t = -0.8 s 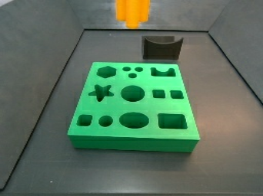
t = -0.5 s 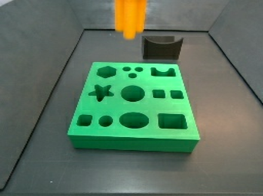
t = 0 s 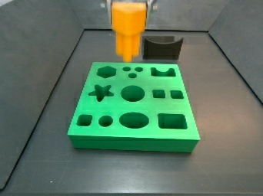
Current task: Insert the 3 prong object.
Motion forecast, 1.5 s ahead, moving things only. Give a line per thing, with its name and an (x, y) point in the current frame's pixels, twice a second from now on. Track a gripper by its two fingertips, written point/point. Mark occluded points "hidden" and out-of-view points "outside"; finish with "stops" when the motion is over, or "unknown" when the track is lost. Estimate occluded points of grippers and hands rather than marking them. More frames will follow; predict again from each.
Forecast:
orange three-prong peg: (129, 29) (129, 43) (133, 50) (133, 59)
robot gripper: (111, 24)/(146, 25) (113, 40)/(145, 41) (118, 48)/(149, 50) (119, 58)/(148, 59)

